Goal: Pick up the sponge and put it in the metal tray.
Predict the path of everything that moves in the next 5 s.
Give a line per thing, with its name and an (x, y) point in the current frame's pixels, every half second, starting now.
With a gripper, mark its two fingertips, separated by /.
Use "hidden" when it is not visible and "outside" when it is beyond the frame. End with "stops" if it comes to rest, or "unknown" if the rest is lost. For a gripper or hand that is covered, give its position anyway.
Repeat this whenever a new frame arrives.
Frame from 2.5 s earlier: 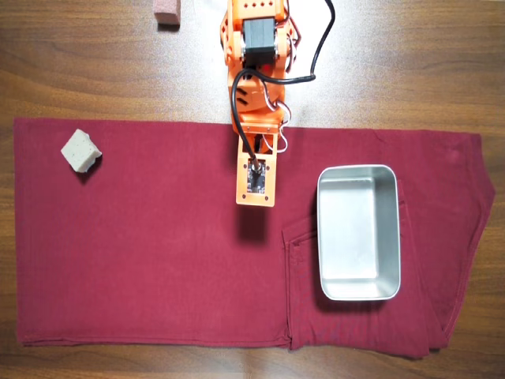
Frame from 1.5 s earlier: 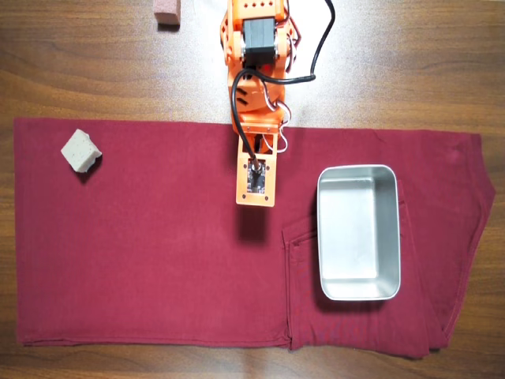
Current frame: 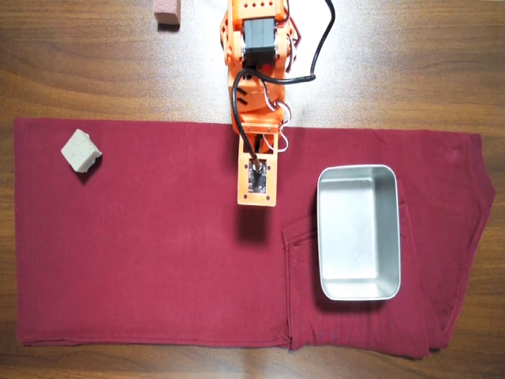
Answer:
off-white sponge cube: (81, 152) (81, 152) (81, 152) (81, 152) hidden hidden (374, 245) (343, 259) stops
orange robot gripper: (254, 180)/(260, 180) (176, 160)/(194, 184) (98, 140)/(127, 189) (73, 139)/(99, 188) (84, 161)/(104, 193) (99, 209)/(118, 227) (362, 252)/(389, 241) (350, 260)/(396, 248) (304, 241)/(327, 237) (252, 186)/(258, 186) (251, 182)/(257, 182)

